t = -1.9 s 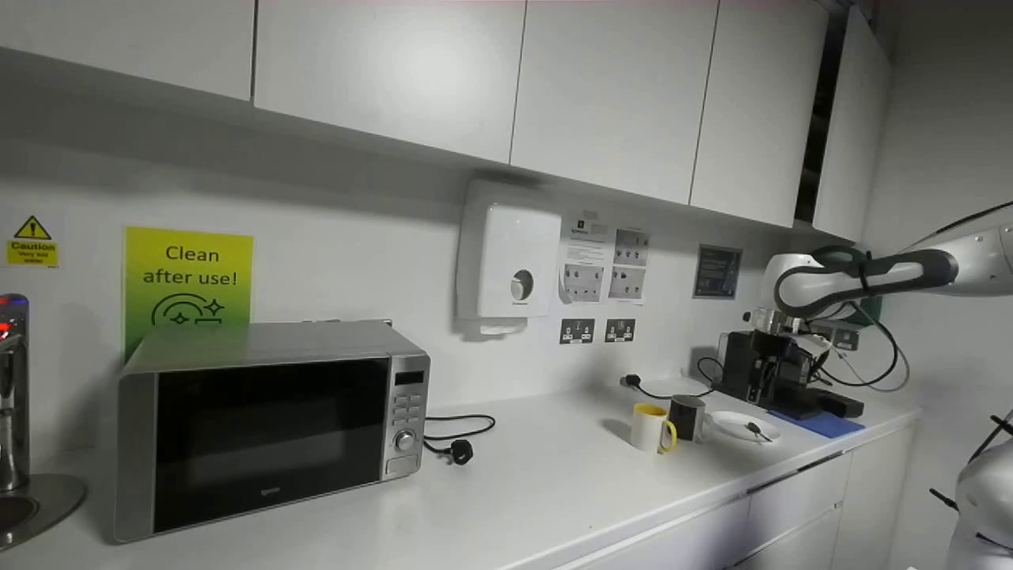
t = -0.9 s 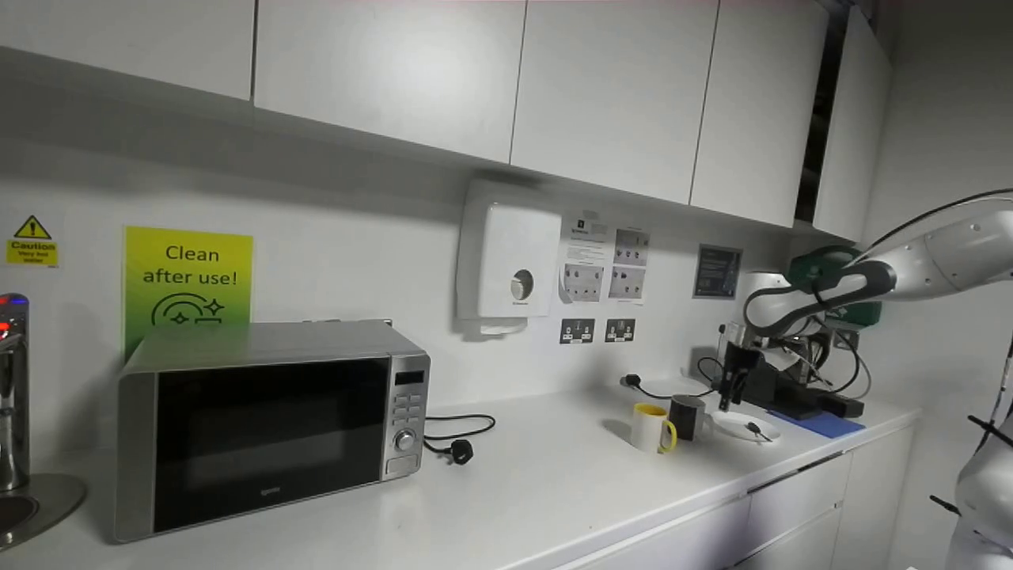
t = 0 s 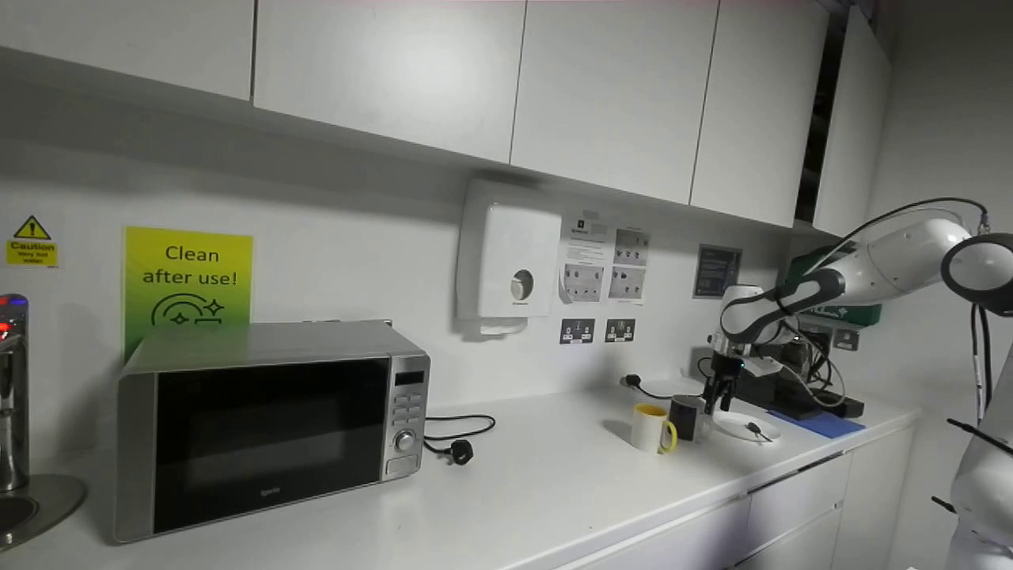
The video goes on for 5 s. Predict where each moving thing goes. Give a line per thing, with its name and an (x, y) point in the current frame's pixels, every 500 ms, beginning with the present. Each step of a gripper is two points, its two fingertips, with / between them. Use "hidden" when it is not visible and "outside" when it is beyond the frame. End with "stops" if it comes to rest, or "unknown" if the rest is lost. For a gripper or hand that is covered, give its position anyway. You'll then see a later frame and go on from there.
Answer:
dark grey mug: (687, 418) (687, 418) (687, 418) (687, 418) (686, 417) (686, 417) (689, 415) (696, 404) (688, 391) (676, 386) (666, 386)
gripper: (723, 410)/(709, 415) (713, 410)/(695, 414) (713, 412)/(695, 415) (714, 417)/(695, 421) (710, 420)/(696, 423) (703, 417)/(699, 418) (709, 416)/(706, 417) (718, 403)/(715, 405) (709, 389)/(707, 393) (693, 383)/(692, 387) (684, 384)/(683, 388)

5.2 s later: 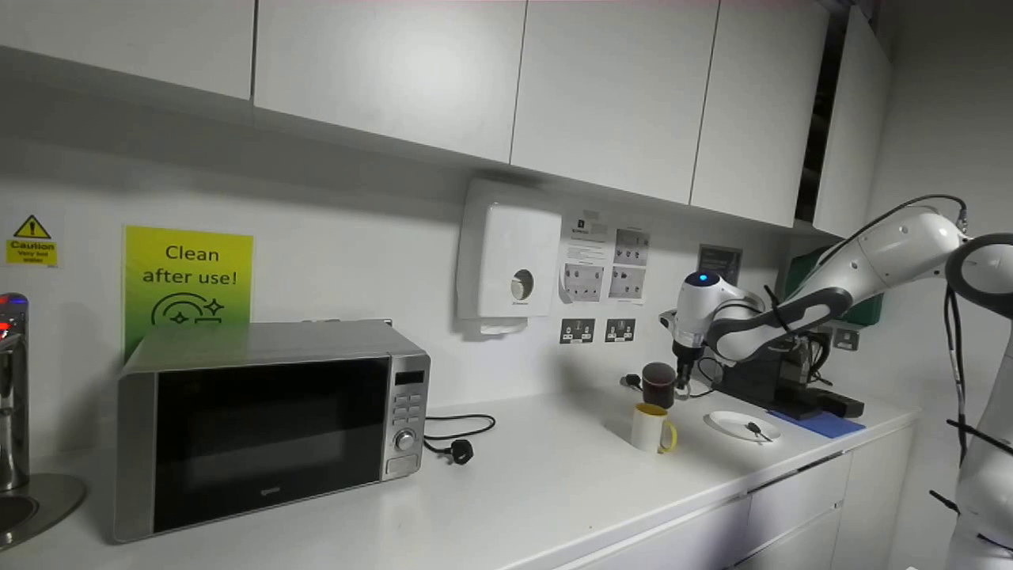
dark grey mug: (662, 386) (663, 389) (666, 382) (670, 378) (672, 377) (674, 375) (674, 373) (674, 372) (675, 370) stops
gripper: (680, 382)/(679, 387) (681, 385)/(681, 390) (685, 376)/(685, 381) (688, 369)/(688, 375) (692, 370)/(692, 376) (692, 366)/(693, 373) (693, 366)/(694, 373) (691, 366)/(692, 373) (693, 364)/(694, 371) stops

